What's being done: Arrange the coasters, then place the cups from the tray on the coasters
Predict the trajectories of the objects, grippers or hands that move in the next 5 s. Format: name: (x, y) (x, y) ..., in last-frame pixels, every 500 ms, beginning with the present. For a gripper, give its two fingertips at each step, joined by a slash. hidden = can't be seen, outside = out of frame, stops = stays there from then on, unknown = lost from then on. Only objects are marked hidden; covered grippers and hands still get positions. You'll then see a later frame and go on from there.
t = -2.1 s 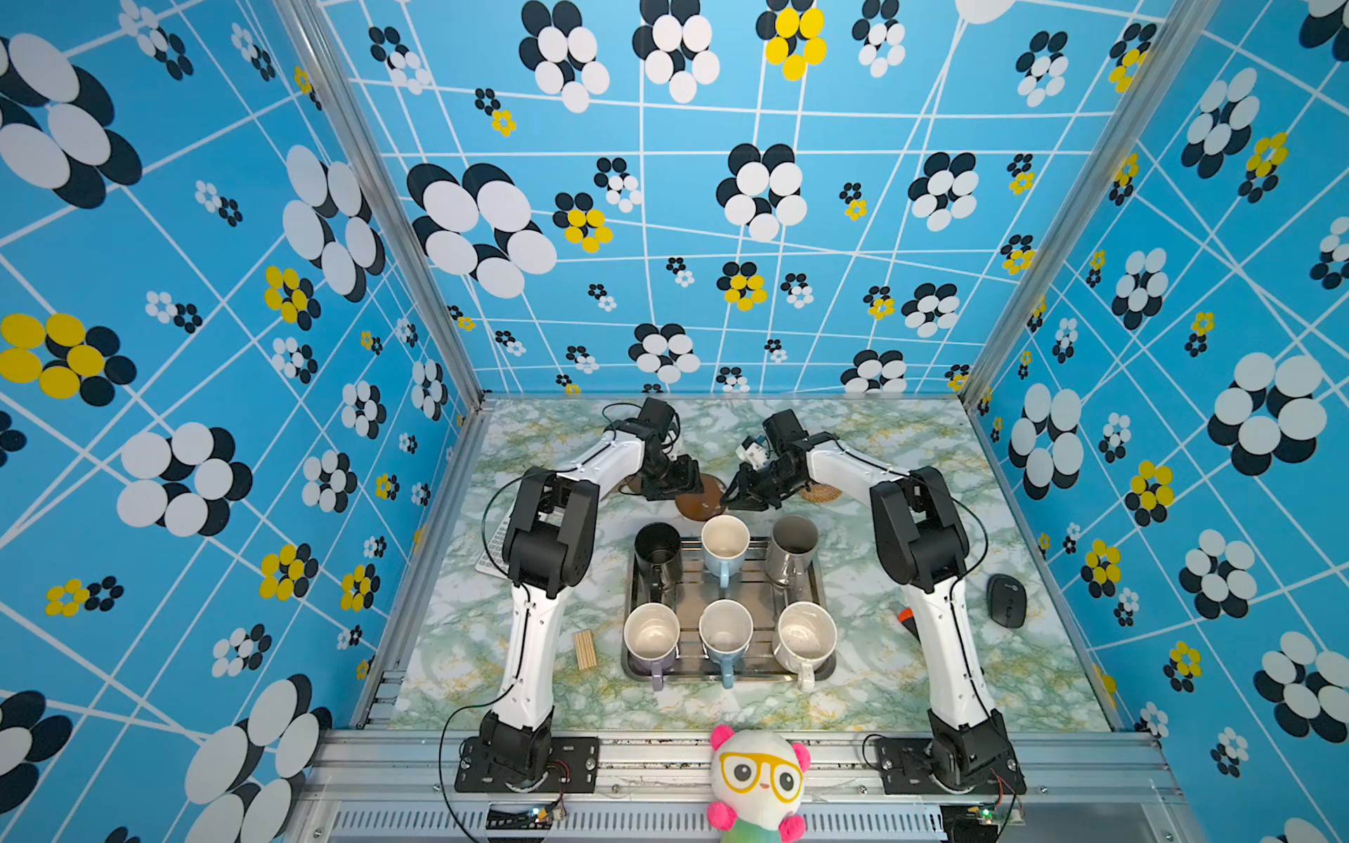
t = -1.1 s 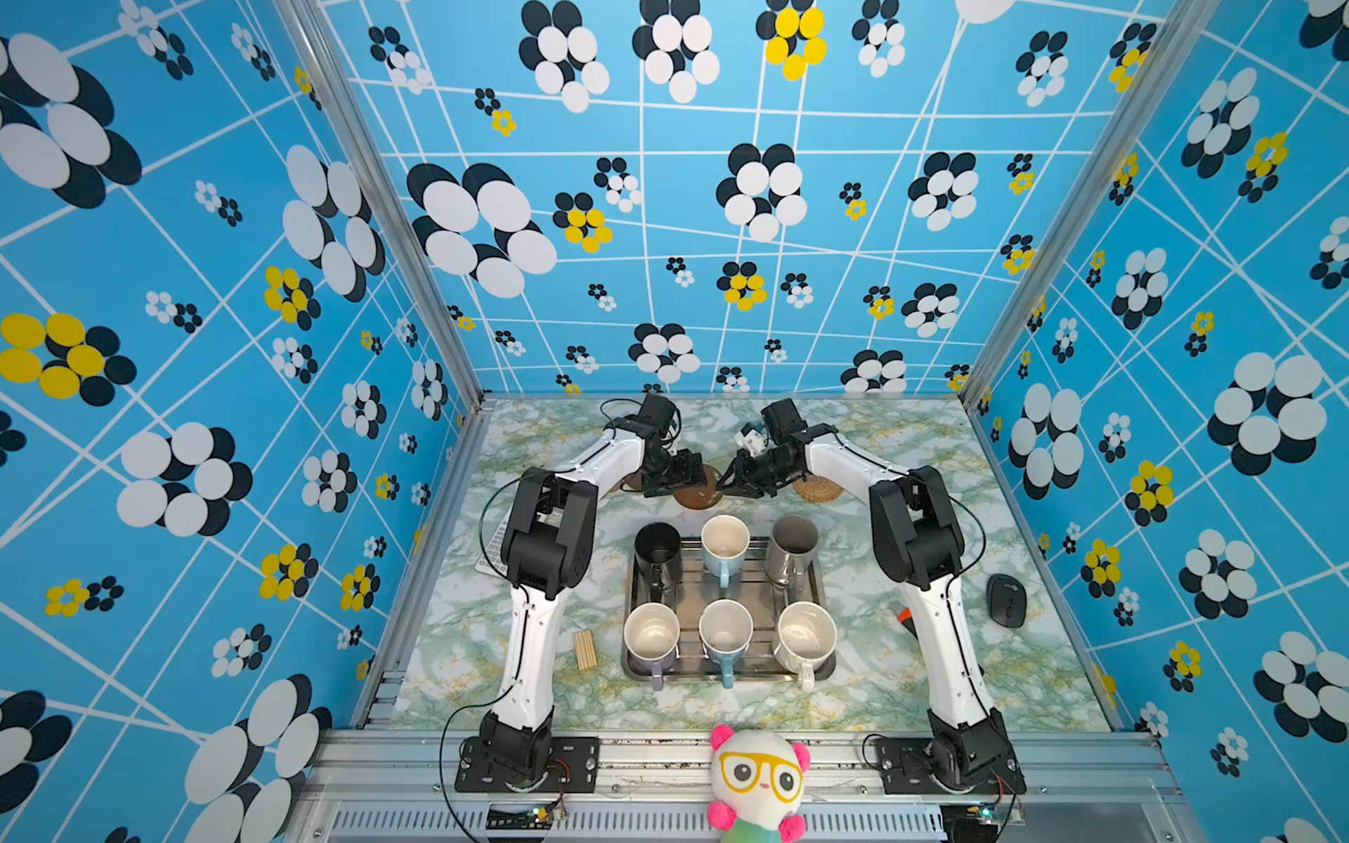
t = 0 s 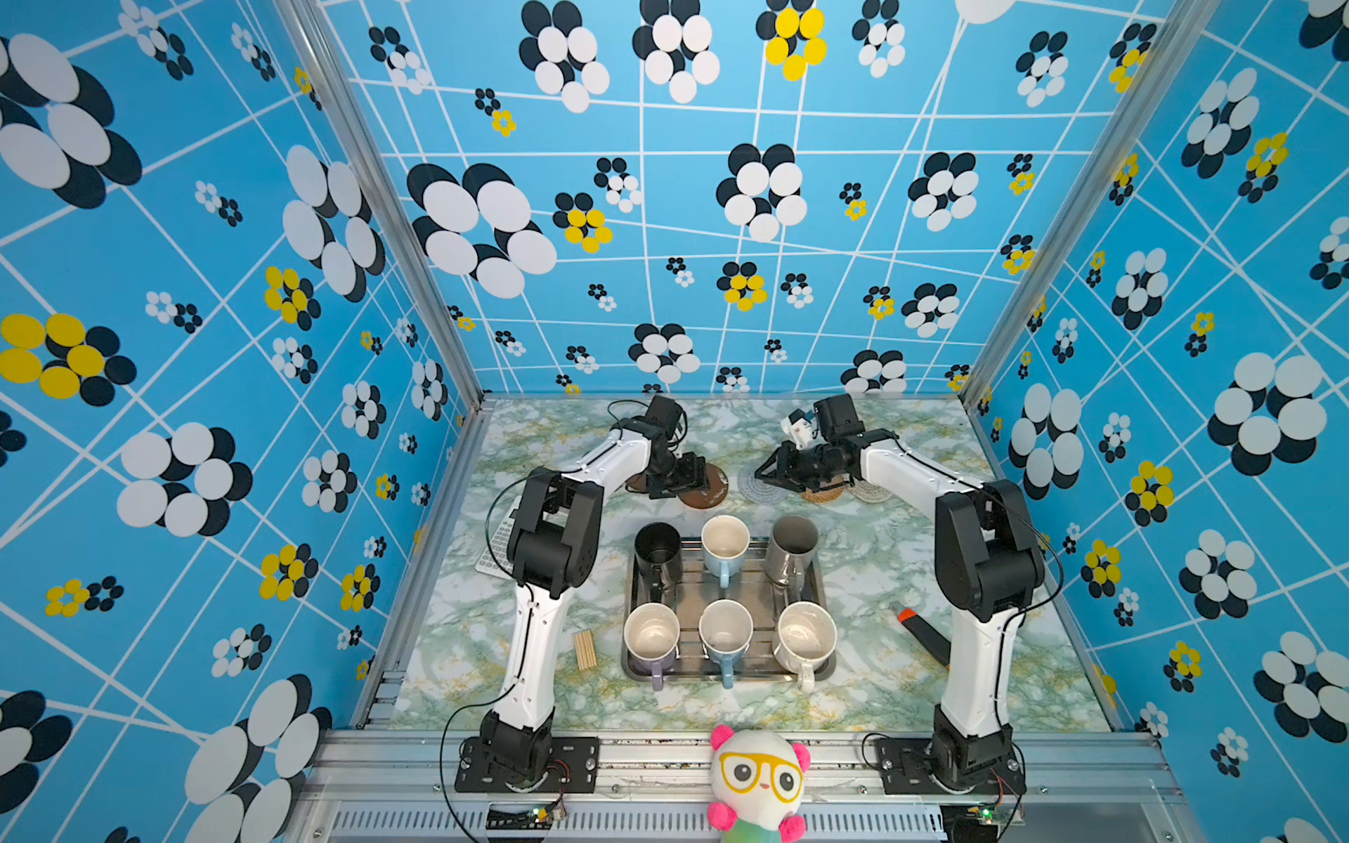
left gripper: (706, 481)/(700, 485) (706, 474)/(700, 478) (712, 470)/(706, 474) (708, 470)/(702, 474) (700, 463)/(694, 468) (684, 448)/(677, 454) (665, 433)/(659, 438) (666, 434)/(659, 439) (670, 436)/(663, 442) (673, 441)/(667, 447) (664, 434)/(658, 440)

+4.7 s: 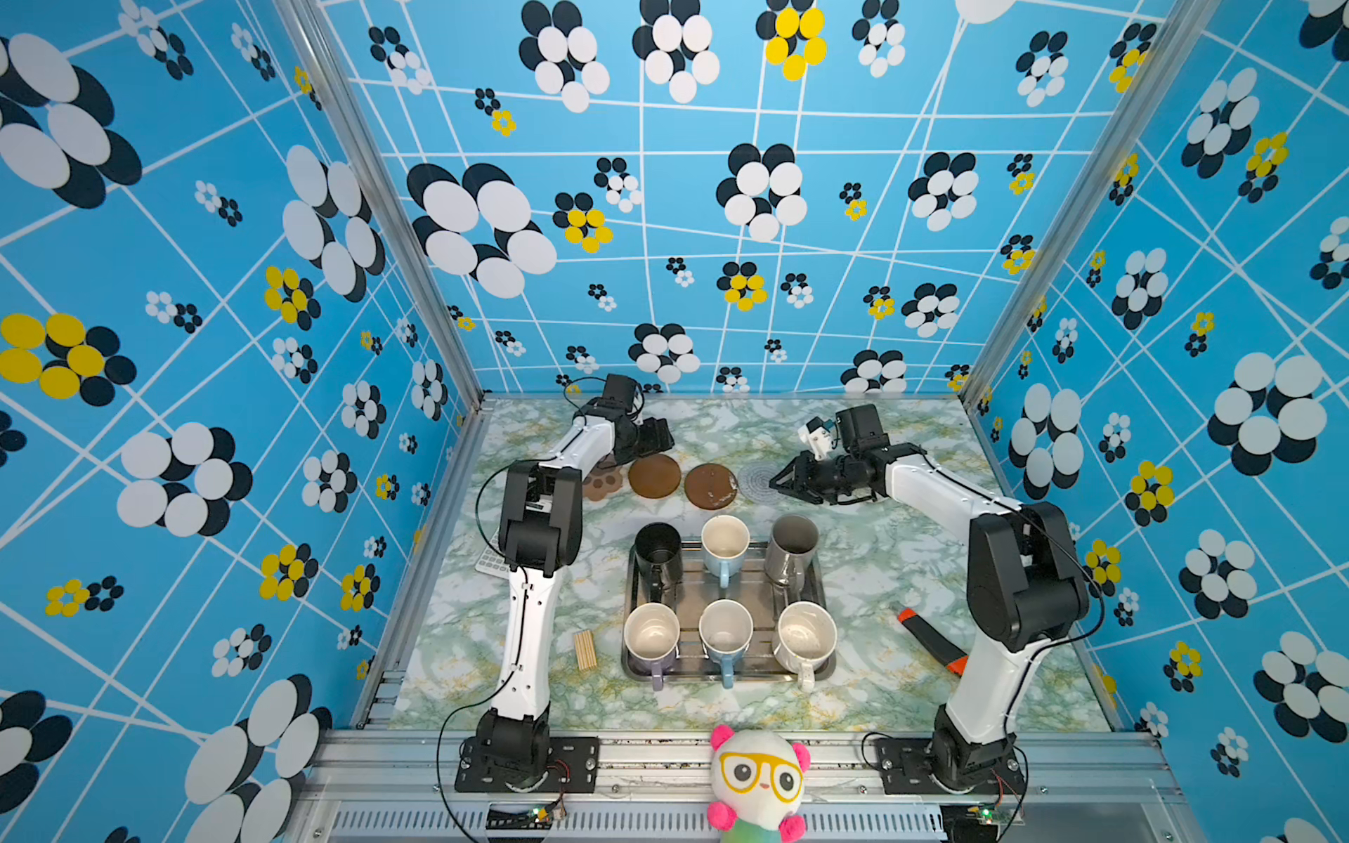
left gripper: (674, 443)/(668, 449) (658, 428)/(651, 434) (637, 417)/(631, 423) (613, 428)/(606, 434) (616, 434)/(609, 440) (619, 439)/(613, 446) (621, 443)/(615, 449) (624, 448)/(618, 455) stops
right gripper: (767, 483)/(771, 487) (765, 483)/(769, 487) (763, 483)/(767, 487) (763, 485)/(768, 489) (764, 486)/(768, 490) (765, 487)/(769, 491) (765, 488)/(769, 492) (765, 490)/(769, 494) (765, 491)/(769, 495) (755, 483)/(759, 487) (737, 489)/(742, 493)

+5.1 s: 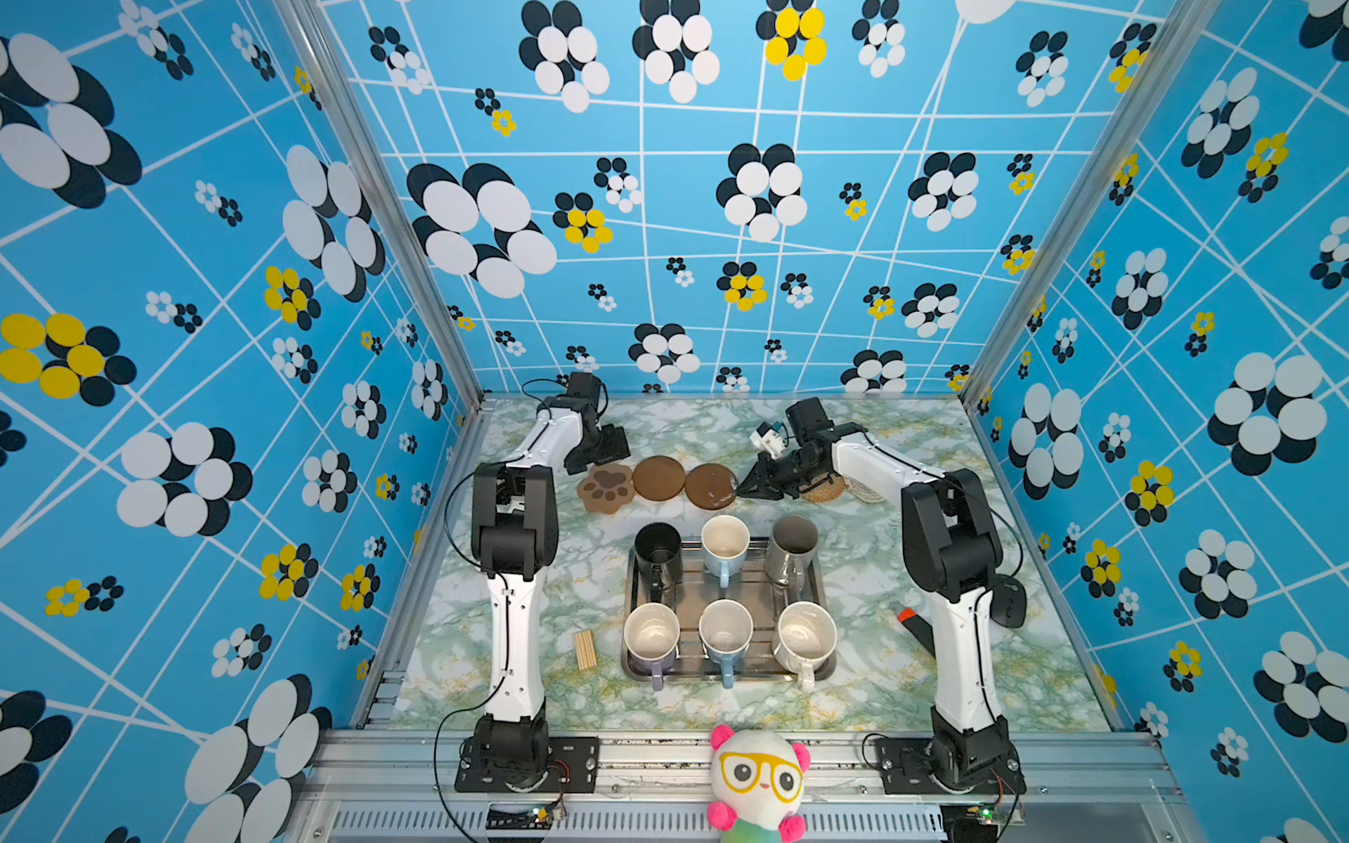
left gripper: (630, 451)/(624, 457) (636, 446)/(630, 453) (641, 442)/(634, 449) (641, 440)/(634, 447) (647, 449)/(641, 455) (662, 426)/(653, 432) (687, 471)/(673, 479) (699, 496)/(680, 505) (701, 508)/(679, 516) (703, 520)/(677, 528) (702, 525)/(674, 533)
right gripper: (733, 491)/(738, 495) (730, 502)/(734, 506) (726, 510)/(730, 514) (721, 508)/(725, 512) (719, 504)/(723, 508) (742, 453)/(746, 457) (781, 455)/(787, 460) (798, 477)/(805, 487) (800, 513)/(809, 529) (802, 548)/(812, 571) (795, 565)/(806, 589)

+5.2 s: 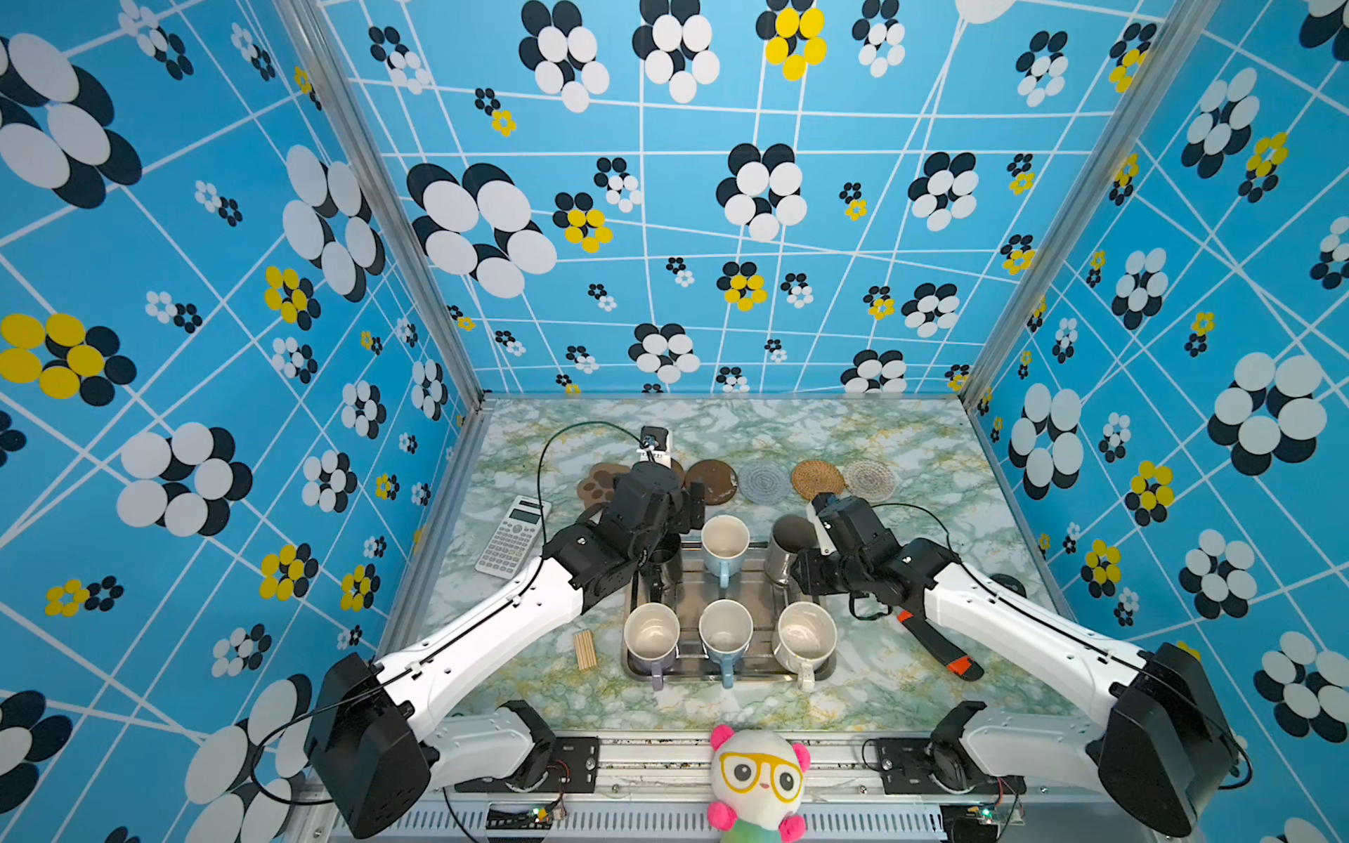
grey cup: (790, 548) (790, 548) (790, 548) (792, 548) (794, 543) (804, 520) (816, 493) (852, 478) (872, 470) (877, 465) (878, 462)
right gripper: (790, 567)/(801, 590) (786, 569)/(797, 588) (788, 573)/(795, 586) (788, 577)/(795, 584) (789, 574)/(796, 580) (801, 552)/(807, 559) (816, 527)/(822, 533) (846, 505)/(852, 511) (867, 494)/(873, 500) (873, 489)/(880, 495) (876, 487)/(882, 491)

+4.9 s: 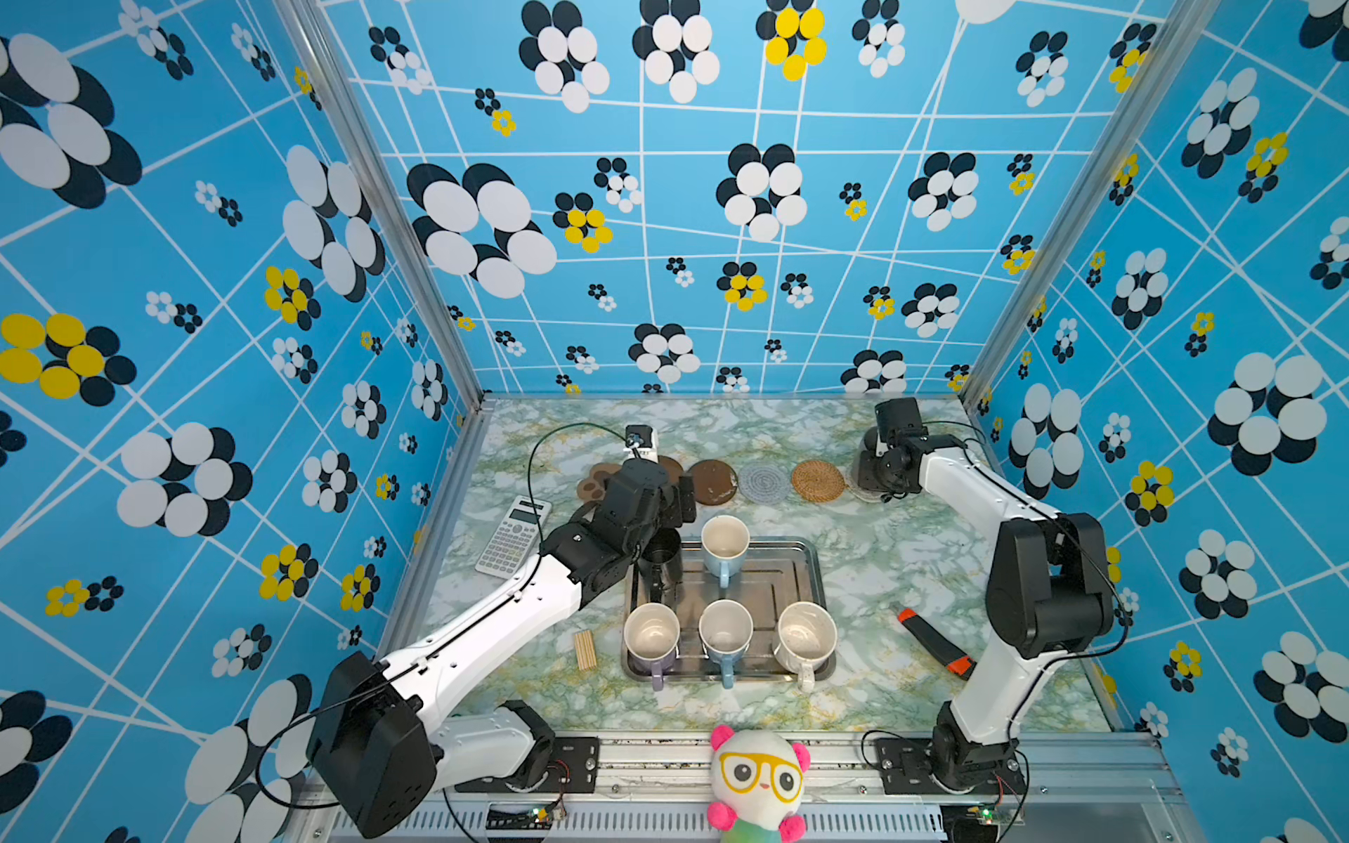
left gripper: (694, 518)/(666, 529) (694, 518)/(666, 529) (694, 518)/(666, 529) (693, 518)/(666, 529) (692, 518)/(664, 529) (689, 521)/(661, 531) (682, 528)/(655, 537) (678, 541)/(650, 548) (676, 562)/(649, 566) (674, 579)/(648, 581) (672, 586)/(649, 586)
right gripper: (875, 487)/(881, 491) (881, 487)/(887, 491) (881, 487)/(887, 491) (876, 486)/(885, 492) (870, 480)/(885, 490) (860, 469)/(879, 482) (843, 452)/(864, 463) (831, 450)/(852, 461) (822, 465)/(843, 477) (815, 476)/(836, 489) (812, 474)/(833, 489)

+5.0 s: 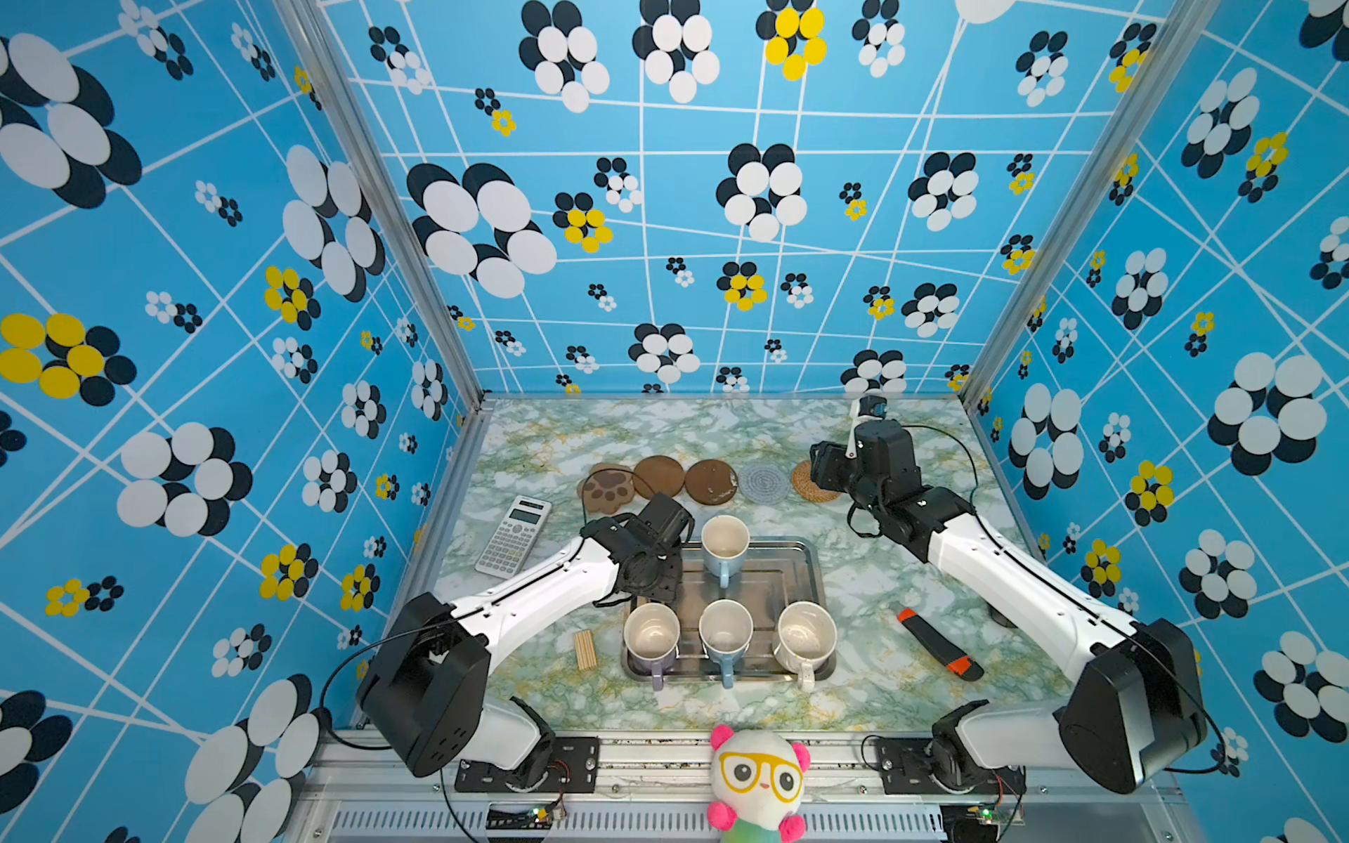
black cup: (658, 556) (658, 556) (658, 556) (655, 548) (632, 506) (611, 478) stops
left gripper: (672, 586)/(649, 586) (668, 588)/(653, 588) (664, 586)/(655, 586) (660, 577)/(651, 577) (635, 534)/(627, 534) (613, 501)/(605, 501) stops

